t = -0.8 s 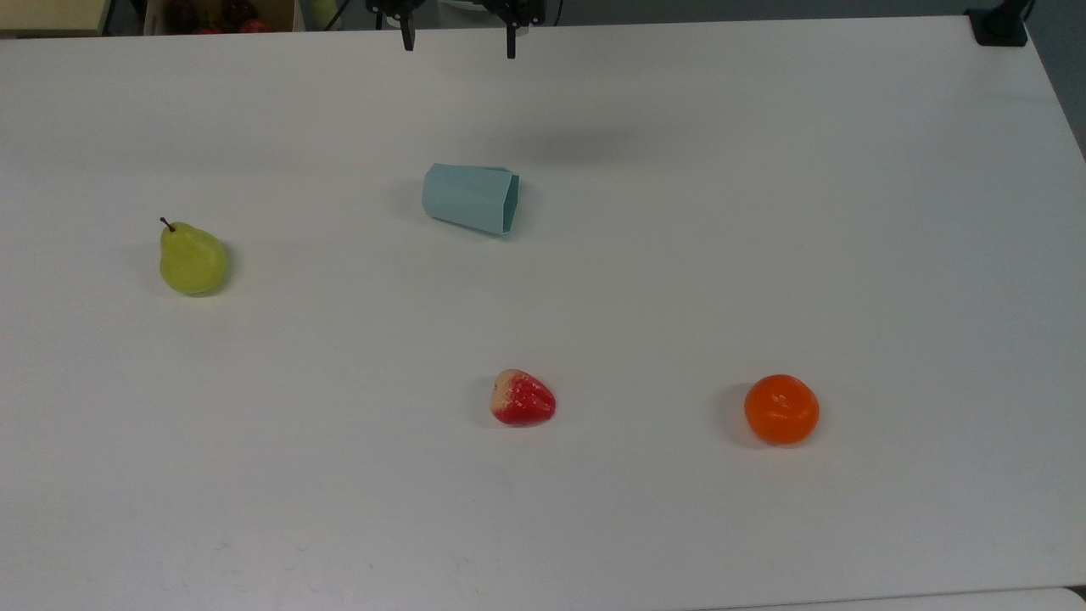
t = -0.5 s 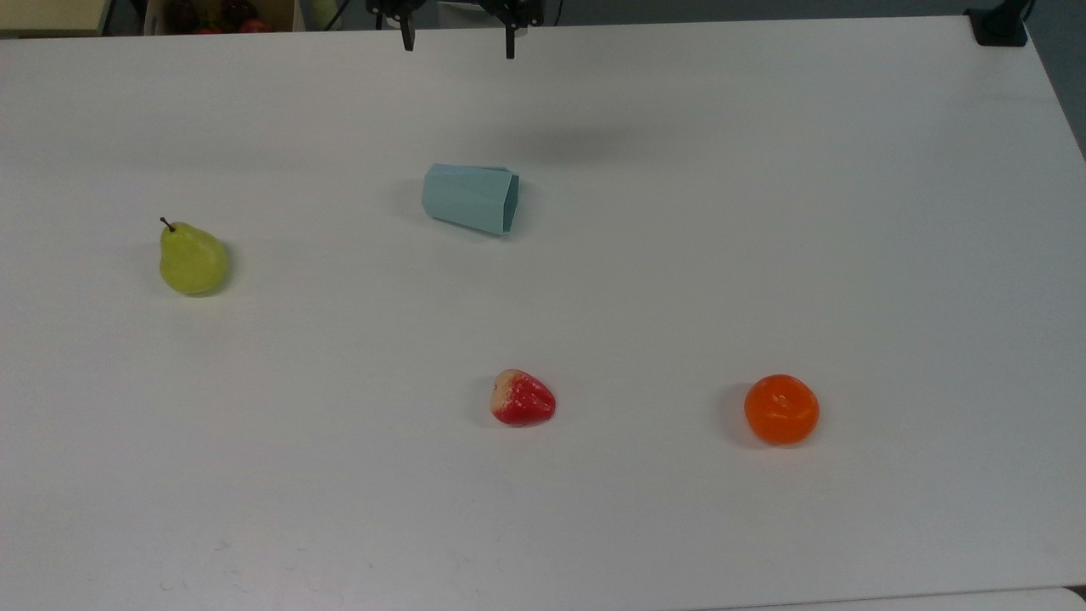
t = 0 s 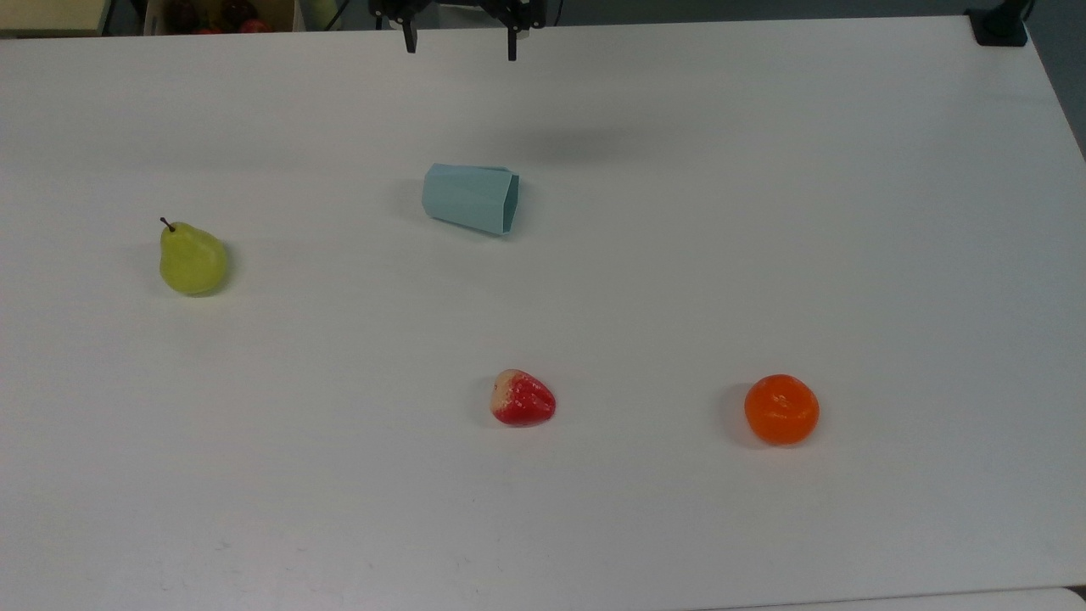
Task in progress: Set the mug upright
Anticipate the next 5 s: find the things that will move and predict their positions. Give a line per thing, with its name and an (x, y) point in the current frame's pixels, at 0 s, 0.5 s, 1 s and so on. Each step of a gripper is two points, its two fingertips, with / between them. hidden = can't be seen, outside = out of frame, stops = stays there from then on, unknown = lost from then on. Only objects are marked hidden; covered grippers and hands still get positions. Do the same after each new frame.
teal pentagonal cup: (472, 199) (472, 199) (472, 199) (472, 199) (472, 199) (469, 192) (470, 185) (516, 184) (556, 217) stops
gripper: (417, 46)/(508, 54) (441, 73)/(527, 83) (467, 124)/(540, 140) (481, 166)/(541, 185) (451, 172)/(497, 193) (454, 180)/(466, 186) (447, 170)/(449, 172) (488, 175)/(491, 175) (522, 224)/(525, 224) (514, 231)/(536, 226) (471, 184)/(547, 172)

